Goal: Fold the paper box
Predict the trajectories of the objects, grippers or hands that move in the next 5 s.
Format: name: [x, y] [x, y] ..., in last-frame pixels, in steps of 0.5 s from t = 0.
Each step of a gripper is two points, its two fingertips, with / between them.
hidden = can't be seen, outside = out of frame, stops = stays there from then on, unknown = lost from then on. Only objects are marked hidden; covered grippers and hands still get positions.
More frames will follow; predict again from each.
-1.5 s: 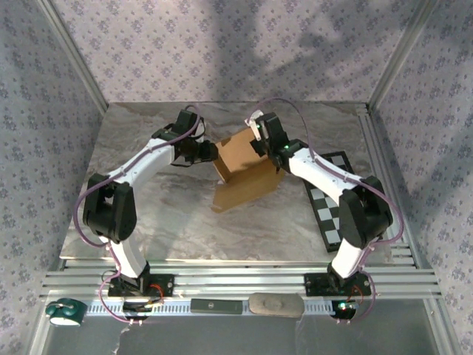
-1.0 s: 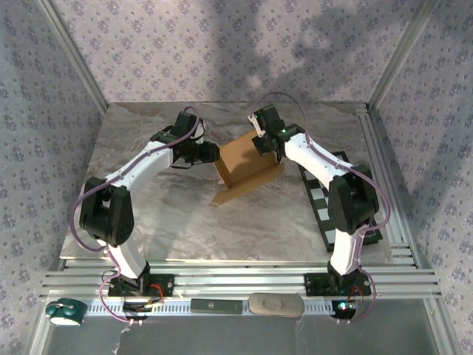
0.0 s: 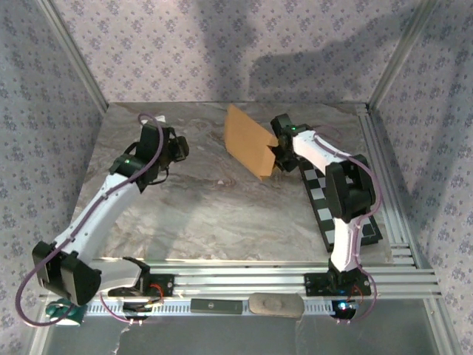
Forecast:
brown cardboard box: [253, 146] [252, 151] [252, 156] [251, 161] [252, 162] [252, 163] [251, 161] [251, 160] [249, 160] [245, 160] [243, 160]
robot's left gripper: [169, 148]/[182, 144] [170, 156]/[183, 152] [170, 156]/[182, 152] [171, 157]/[182, 153] stops
robot's right gripper: [278, 166]/[279, 167] [272, 179]/[273, 180] [272, 182]/[272, 184] [269, 182]/[272, 188] [264, 183]/[268, 192] [261, 177]/[266, 190] [255, 183]/[259, 192] [254, 184]/[257, 191] [254, 187]/[256, 191] stops

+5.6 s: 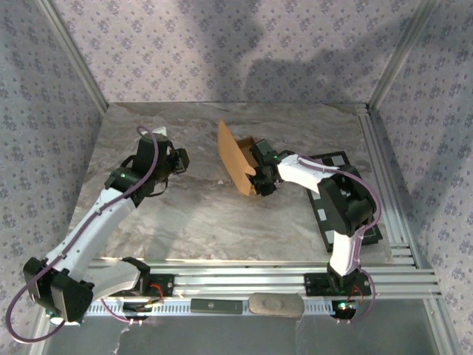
robot's left gripper: [175, 158]/[184, 155] [175, 158]/[184, 155] [175, 158]/[183, 155] [178, 157]/[186, 155] [188, 158]/[196, 156] [199, 156]/[206, 155] [198, 155]/[205, 154] [190, 158]/[199, 157] [196, 170]/[205, 169] [196, 176]/[204, 175] [204, 177]/[212, 178]
robot's right gripper: [254, 187]/[256, 190] [256, 188]/[257, 192] [257, 191]/[257, 192] [251, 189]/[253, 196] [256, 183]/[260, 195] [258, 189]/[259, 193] [250, 191]/[250, 193] [244, 167]/[251, 187] [269, 147]/[280, 148] [256, 154]/[267, 154] [257, 159]/[263, 160]

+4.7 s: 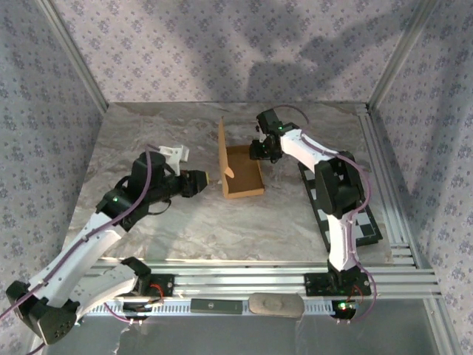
brown cardboard box: [240, 166] [240, 166] [238, 164] [236, 163] [232, 164] [228, 166] [228, 166] [228, 165] [227, 163] [226, 162] [224, 160]
robot's left gripper: [200, 176]/[208, 176] [204, 177]/[212, 178] [202, 176]/[210, 178] [192, 174]/[201, 174] [184, 172]/[193, 171] [177, 164]/[194, 164] [181, 152]/[200, 157] [182, 156]/[200, 160] [187, 156]/[198, 157] [192, 153]/[197, 153] [195, 150]/[196, 150]
robot's right gripper: [254, 156]/[263, 156] [258, 160]/[262, 160] [259, 161]/[259, 161] [261, 177]/[262, 177] [248, 190]/[248, 191] [248, 183]/[255, 197] [264, 131]/[285, 132] [253, 138]/[268, 130] [251, 138]/[260, 133] [249, 139]/[249, 139] [248, 141]/[249, 141]

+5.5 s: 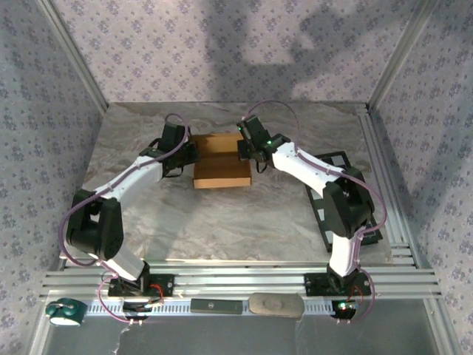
brown cardboard box: [222, 160] [217, 169] [214, 180] [211, 187] [211, 188] [211, 188] [211, 188] [212, 188] [212, 188] [212, 190] [212, 194]
robot's left gripper: [195, 153]/[195, 153] [194, 167]/[194, 167] [194, 176]/[197, 176] [192, 192]/[199, 190] [189, 197]/[199, 195] [186, 207]/[197, 205] [178, 177]/[189, 176] [177, 167]/[186, 164] [178, 192]/[186, 189] [179, 195]/[187, 193] [178, 201]/[186, 199]
robot's right gripper: [247, 147]/[248, 147] [246, 164]/[246, 164] [243, 170]/[243, 170] [239, 180]/[241, 180] [238, 190]/[247, 188] [233, 201]/[245, 196] [242, 169]/[251, 167] [238, 152]/[244, 152] [236, 171]/[241, 170] [235, 186]/[239, 185] [237, 188]/[241, 188]

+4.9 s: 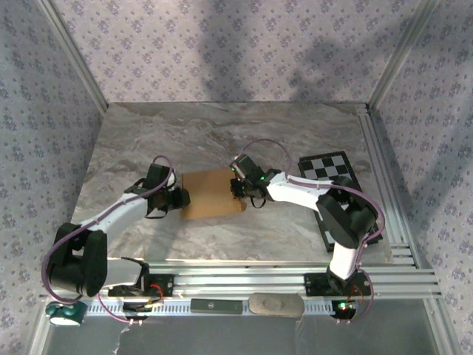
robot's left gripper: [179, 201]/[187, 200] [178, 198]/[186, 196] [175, 196]/[186, 194] [174, 212]/[186, 210] [180, 212]/[190, 210] [180, 211]/[191, 209] [184, 211]/[194, 209] stops
robot's right gripper: [236, 188]/[239, 188] [239, 186]/[243, 186] [242, 189]/[250, 188] [239, 209]/[251, 206] [238, 214]/[250, 211] [235, 211]/[247, 208] [234, 210]/[245, 209] [235, 209]/[245, 208] stops

